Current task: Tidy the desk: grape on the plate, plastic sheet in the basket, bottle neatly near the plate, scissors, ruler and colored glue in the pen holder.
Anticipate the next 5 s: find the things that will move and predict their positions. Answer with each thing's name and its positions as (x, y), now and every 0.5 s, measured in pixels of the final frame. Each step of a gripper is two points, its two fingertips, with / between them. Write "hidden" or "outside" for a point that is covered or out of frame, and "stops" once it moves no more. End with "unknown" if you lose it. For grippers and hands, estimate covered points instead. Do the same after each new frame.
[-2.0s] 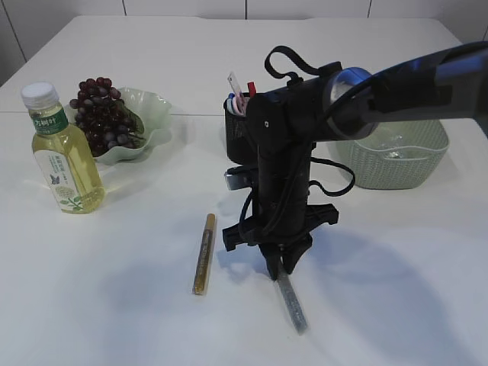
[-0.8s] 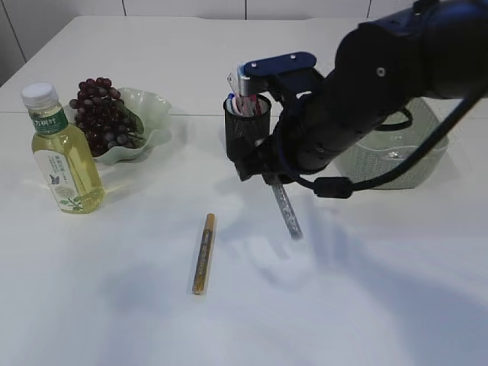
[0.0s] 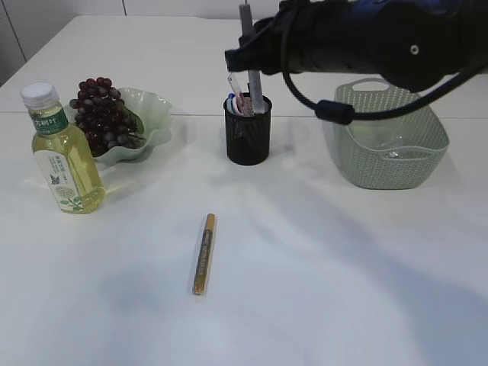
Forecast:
silver glitter glue tube: (252, 59) (251, 27) (252, 59) (253, 83) (255, 108) (255, 122) stops
robot's left gripper: outside outside outside outside outside outside outside (67, 152)/(105, 153) (171, 181)/(206, 181) (185, 220)/(216, 220) (195, 217)/(223, 216)
robot's right gripper: (247, 43)/(256, 40) (249, 9)/(257, 7) (247, 47)/(255, 45) (243, 50)/(259, 46) (263, 63)/(282, 60) (296, 150)/(319, 150) (300, 141)/(333, 141) (349, 166)/(387, 162) (410, 280)/(452, 275) (411, 284)/(454, 279) (411, 284)/(453, 279)

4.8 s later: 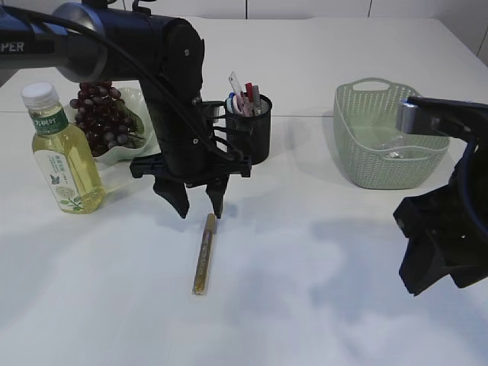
gold glitter glue tube: (204, 254) (204, 254) (204, 254) (204, 254) (204, 254) (204, 254) (202, 258) (196, 264) (213, 272) (202, 186) (251, 117)
robot's left gripper: (192, 214)/(220, 213) (195, 226)/(222, 226) (197, 228)/(224, 229) (198, 238)/(224, 239) (199, 244)/(223, 245) (205, 244)/(217, 245) (205, 247)/(214, 247) (200, 254)/(208, 255) (219, 260)/(227, 263) (206, 176)/(215, 178) (256, 106)/(264, 107)

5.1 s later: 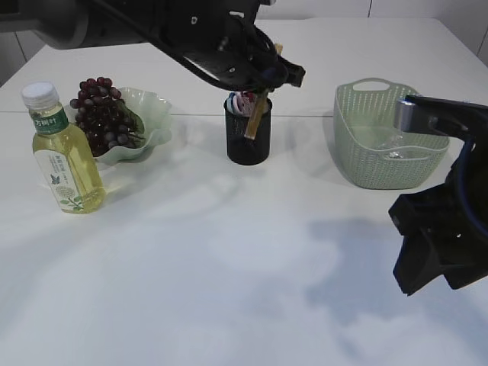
gold glitter glue tube: (264, 91) (263, 21) (265, 53) (259, 66) (255, 92) (255, 121) stops
robot's left gripper: (267, 84)/(275, 86) (269, 2)/(277, 3) (269, 42)/(276, 43) (261, 58)/(268, 59) (258, 64)/(266, 65) (245, 69)/(265, 72) (178, 6)/(204, 7) (65, 21)/(99, 23) outside outside outside
robot's right gripper: (405, 284)/(447, 281) (405, 284)/(447, 281) (407, 284)/(450, 280) (408, 284)/(450, 280) (408, 284)/(450, 279) (408, 284)/(450, 279) (410, 282)/(452, 278) (410, 283)/(452, 277) (413, 284)/(453, 276) (403, 286)/(446, 277) (444, 261)/(481, 239)

